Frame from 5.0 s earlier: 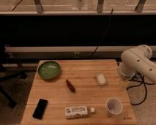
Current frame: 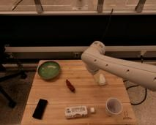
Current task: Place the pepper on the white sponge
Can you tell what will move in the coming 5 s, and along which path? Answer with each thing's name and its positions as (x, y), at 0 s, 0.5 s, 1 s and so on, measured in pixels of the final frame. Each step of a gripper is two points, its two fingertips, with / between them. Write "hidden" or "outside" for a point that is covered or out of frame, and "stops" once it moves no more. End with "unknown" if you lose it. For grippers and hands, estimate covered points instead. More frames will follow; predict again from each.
robot's right gripper: (95, 81)/(85, 67) (93, 81)/(82, 68) (91, 81)/(79, 68) (87, 81)/(76, 69) (85, 82)/(73, 70) (82, 82)/(70, 71) (81, 82)/(69, 72) (79, 83)/(66, 73) (78, 84)/(66, 75) (77, 86)/(65, 77) (77, 87)/(64, 78)

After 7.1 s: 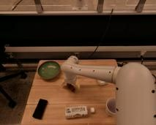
dark red pepper: (71, 86) (71, 86) (71, 85) (71, 83) (75, 81) (80, 79) (84, 77) (88, 75) (91, 73) (93, 72) (94, 72)
robot's right gripper: (77, 89)/(62, 87) (74, 89)/(66, 88) (71, 88)/(70, 88) (71, 86)/(70, 86) (75, 84)/(74, 83) (78, 82)/(77, 82) (84, 80)/(83, 80) (88, 78)/(87, 77) (90, 76)/(89, 76) (92, 75)/(91, 75) (93, 75)/(92, 74)

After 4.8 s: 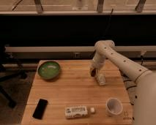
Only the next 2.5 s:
dark red pepper: (94, 71) (94, 72) (96, 74) (99, 75) (100, 77) (99, 79)
robot's right gripper: (92, 75)/(91, 75) (94, 75)/(93, 74) (96, 78)/(95, 78) (99, 79)/(96, 78) (104, 82)/(93, 77) (106, 84)/(92, 77)

